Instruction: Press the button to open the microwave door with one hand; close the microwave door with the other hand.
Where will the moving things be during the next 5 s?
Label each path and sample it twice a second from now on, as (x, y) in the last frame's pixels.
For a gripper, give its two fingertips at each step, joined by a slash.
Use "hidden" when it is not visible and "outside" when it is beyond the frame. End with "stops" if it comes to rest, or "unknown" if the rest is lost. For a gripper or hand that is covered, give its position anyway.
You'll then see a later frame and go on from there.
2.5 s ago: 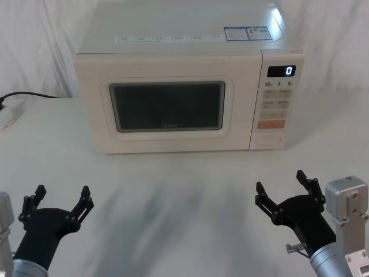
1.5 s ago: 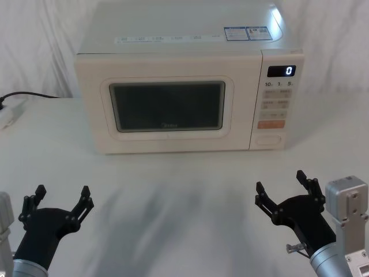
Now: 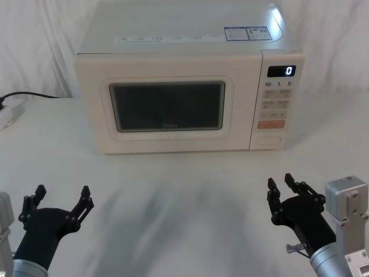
right gripper: (270, 180)/(288, 175) (274, 178)/(286, 175) (278, 176)/(284, 174) (275, 168)/(279, 167) (270, 156)/(273, 154) (267, 146)/(271, 145) (268, 141)/(272, 140) (269, 138)/(272, 137) (269, 136)/(273, 136) (267, 136)/(271, 135) (266, 135)/(269, 135)

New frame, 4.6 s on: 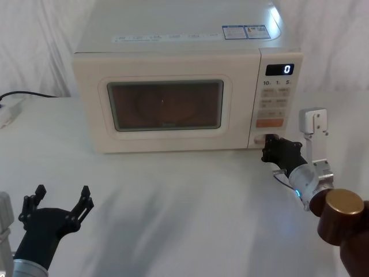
white microwave door with dark window: (170, 102) (171, 110) (149, 145) (130, 164) (126, 168) stops
right gripper: (267, 136)/(270, 135) (266, 135)/(269, 134) (266, 136)/(269, 135) (270, 139)/(274, 139) (276, 151)/(280, 150) (278, 160)/(282, 160) stops

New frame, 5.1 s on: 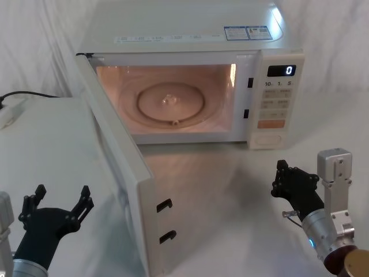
white microwave door with dark window: (126, 168) (126, 168) (126, 168) (126, 168) (126, 168) (126, 168) (126, 168) (129, 164) (145, 149) (155, 140) (164, 129)
left gripper: (42, 186)/(86, 188) (49, 186)/(78, 186) (58, 188)/(67, 188) (60, 189)/(65, 189) (61, 175)/(66, 176) (63, 162)/(68, 163) (78, 145)/(84, 146) (99, 128)/(105, 129) (121, 114)/(126, 115) (131, 101)/(137, 103) (142, 93)/(148, 94)

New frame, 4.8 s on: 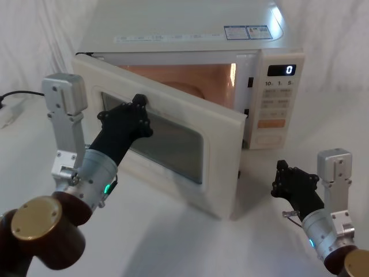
white microwave door with dark window: (161, 133) (168, 123) (171, 114) (172, 109) (172, 106) (172, 104) stops
left gripper: (138, 96)/(144, 97) (148, 88)/(154, 89) (156, 81)/(160, 82) (161, 76)/(165, 77) (166, 72)/(170, 73) (168, 69)/(173, 70) (170, 68)/(174, 68) (172, 67)/(176, 67) (174, 66)/(179, 66) (163, 77)/(168, 77) (133, 105)/(138, 106)

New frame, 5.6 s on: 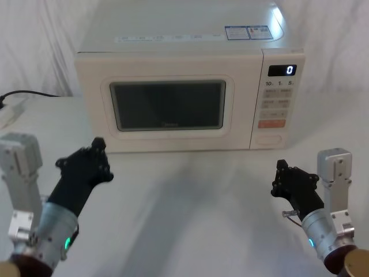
left gripper: (97, 139)/(102, 140) (95, 145)/(100, 146) (93, 151)/(98, 152) (92, 154)/(97, 154) (92, 154)/(97, 154) (92, 154)/(97, 154) (92, 154)/(97, 154) (92, 154)/(97, 154) (91, 153)/(99, 153) (86, 152)/(105, 153) (80, 152)/(112, 153)
right gripper: (280, 162)/(284, 161) (280, 162)/(284, 161) (280, 162)/(284, 161) (280, 162)/(284, 161) (280, 162)/(284, 161) (277, 162)/(285, 160) (274, 162)/(287, 159) (267, 162)/(292, 158) (263, 163)/(297, 157) stops

